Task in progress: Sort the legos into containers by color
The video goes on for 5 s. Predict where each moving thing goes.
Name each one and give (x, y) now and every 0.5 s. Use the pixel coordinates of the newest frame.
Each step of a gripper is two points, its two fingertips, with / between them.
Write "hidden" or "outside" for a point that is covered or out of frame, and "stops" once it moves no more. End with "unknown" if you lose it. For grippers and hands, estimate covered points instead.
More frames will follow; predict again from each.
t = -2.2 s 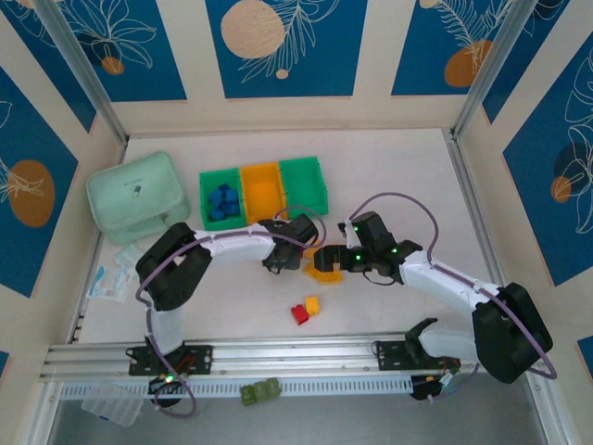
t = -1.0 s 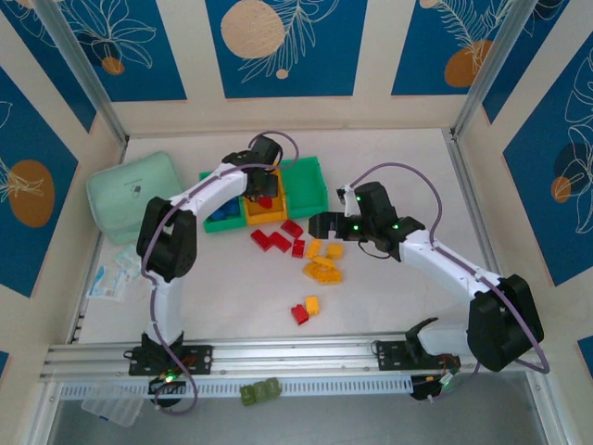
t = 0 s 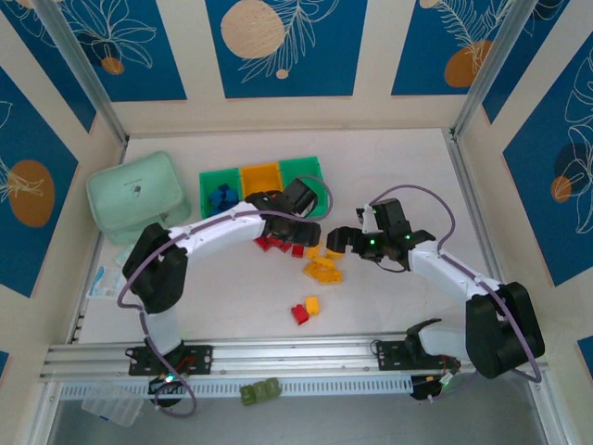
red lego brick: (298, 248) (298, 249) (299, 249) (299, 249) hidden (263, 195) (253, 193) hidden hidden (253, 192) (253, 192)
robot's left gripper: (292, 235)/(312, 239) (293, 243)/(310, 246) (296, 243)/(308, 245) (295, 238)/(306, 240) (266, 193)/(277, 194) (260, 184)/(275, 183) (257, 192)/(274, 192) (257, 238)/(279, 236) (258, 250)/(281, 245) (256, 244)/(279, 240) (251, 244)/(273, 240)
robot's right gripper: (330, 243)/(355, 249) (334, 242)/(359, 249) (335, 240)/(359, 247) (334, 241)/(358, 248) (314, 239)/(338, 241) (309, 234)/(334, 236) (312, 237)/(337, 238) (310, 251)/(336, 249) (311, 247)/(336, 245) stops

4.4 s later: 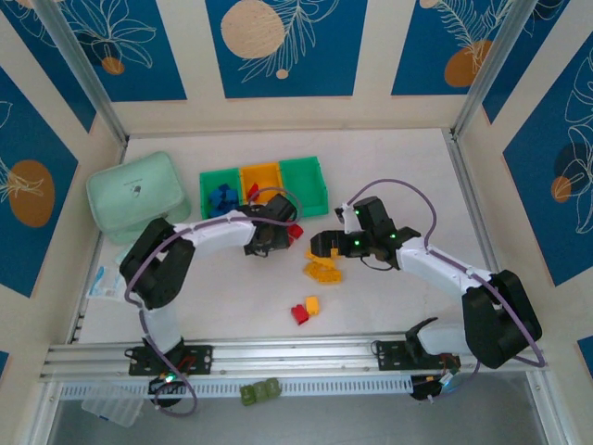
robot's left gripper: (256, 246)/(279, 242) (254, 242)/(276, 238) (245, 245)/(267, 241) (252, 245)/(266, 242) (250, 250)/(259, 248) (255, 204)/(264, 203) (254, 189)/(268, 188) (253, 202)/(271, 201) (272, 237)/(295, 234) stops
robot's right gripper: (314, 247)/(339, 245) (315, 245)/(340, 245) (314, 246)/(339, 245) (314, 246)/(339, 245) (311, 243)/(335, 241) (301, 236)/(325, 233) (301, 233)/(326, 229) (308, 234)/(334, 233) (316, 237)/(341, 238) (324, 235)/(348, 238) (324, 236)/(348, 239)

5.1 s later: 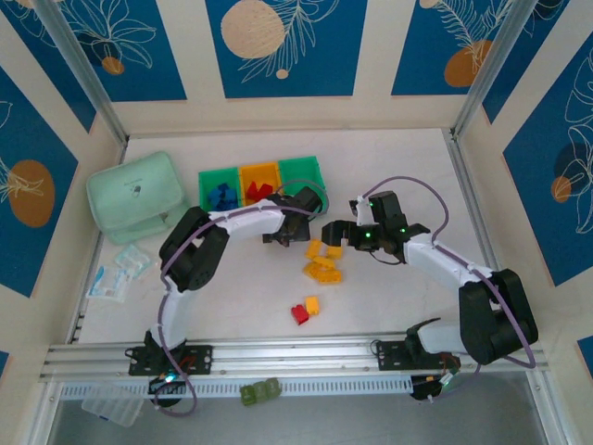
robot's left gripper: (272, 236)/(298, 234) (267, 239)/(289, 236) (268, 242)/(280, 241) (261, 251)/(270, 250) (261, 207)/(270, 206) (252, 190)/(267, 190) (258, 202)/(277, 201) (272, 235)/(295, 231) (275, 229)/(298, 225) (275, 228)/(291, 226) (277, 228)/(288, 227)
robot's right gripper: (324, 236)/(348, 239) (324, 236)/(348, 239) (323, 235)/(347, 239) (321, 236)/(344, 238) (312, 232)/(335, 233) (314, 231)/(338, 232) (318, 229)/(343, 232) (317, 232)/(341, 233) (319, 229)/(342, 229) stops

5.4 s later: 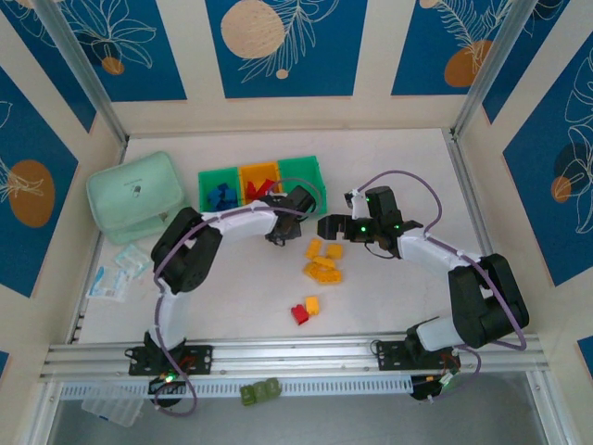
robot's left gripper: (277, 232)/(285, 231) (270, 233)/(280, 232) (258, 185)/(267, 184) (253, 183)/(271, 183) (264, 232)/(286, 234) (275, 286)/(299, 291) (280, 309)/(304, 315) (290, 309)/(314, 317) (292, 312)/(310, 318) (289, 309)/(303, 314) (262, 262)/(276, 263)
robot's right gripper: (319, 228)/(343, 229) (315, 231)/(338, 231) (305, 234)/(329, 233) (306, 231)/(331, 231) (311, 240)/(337, 240) (322, 268)/(349, 270) (326, 274)/(353, 276) (330, 273)/(357, 276) (331, 271)/(358, 276) (331, 271)/(358, 275) (319, 260)/(346, 263)

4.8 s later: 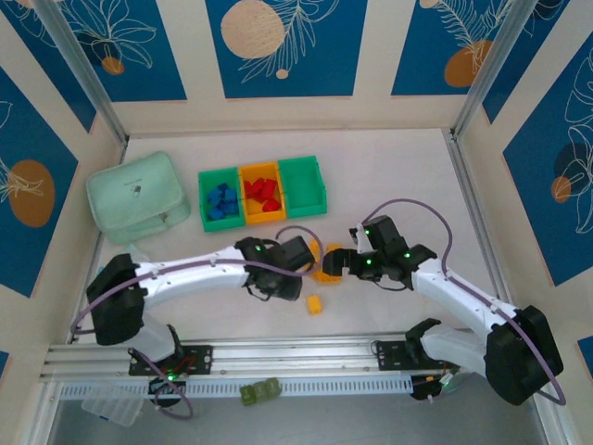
red lego brick: hidden hidden (263, 194) (260, 199) (258, 205) (257, 207) (257, 207) (257, 207) (257, 207) hidden hidden
small yellow lego brick: (314, 304) (314, 304) (314, 304) (314, 304) (314, 304) (314, 304) (314, 304) (315, 303) hidden hidden (293, 184)
robot's left gripper: (278, 287)/(292, 290) (256, 214)/(269, 214) (255, 184)/(269, 183) (247, 183)/(268, 182) (244, 217)/(274, 219) (243, 256)/(273, 261) (242, 268)/(272, 270) (241, 267)/(271, 268) (234, 238)/(265, 237) (230, 214)/(261, 210) (234, 212)/(264, 208)
robot's right gripper: (326, 267)/(352, 270) (308, 249)/(335, 249) (300, 228)/(327, 229) (304, 230)/(331, 229) (307, 257)/(337, 251) (306, 286)/(338, 280) (303, 304)/(326, 298) (310, 299)/(320, 296) (310, 236)/(320, 234) (301, 187)/(311, 185) (301, 181)/(319, 178)

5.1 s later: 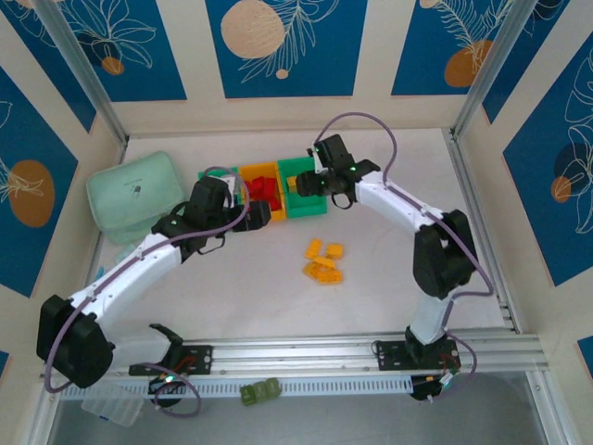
yellow lego brick: (329, 276) (329, 276) (329, 276) hidden (327, 276) hidden hidden hidden (304, 192) stops
robot's left gripper: (235, 214)/(265, 210) (241, 240)/(270, 239) (241, 254)/(270, 252) (238, 252)/(267, 249) (237, 252)/(267, 248) (235, 242)/(265, 239) (223, 227)/(253, 221) (224, 221)/(254, 214) (227, 227)/(256, 221) (241, 251)/(270, 247) (242, 252)/(270, 248)
robot's right gripper: (303, 186)/(322, 183) (313, 246)/(338, 240) (315, 277)/(345, 272) (317, 279)/(345, 275) (321, 276)/(340, 274) (312, 246)/(332, 243) (298, 186)/(317, 184) (297, 174)/(322, 170) (303, 205)/(330, 201) (321, 257)/(345, 254) (322, 269)/(340, 265)

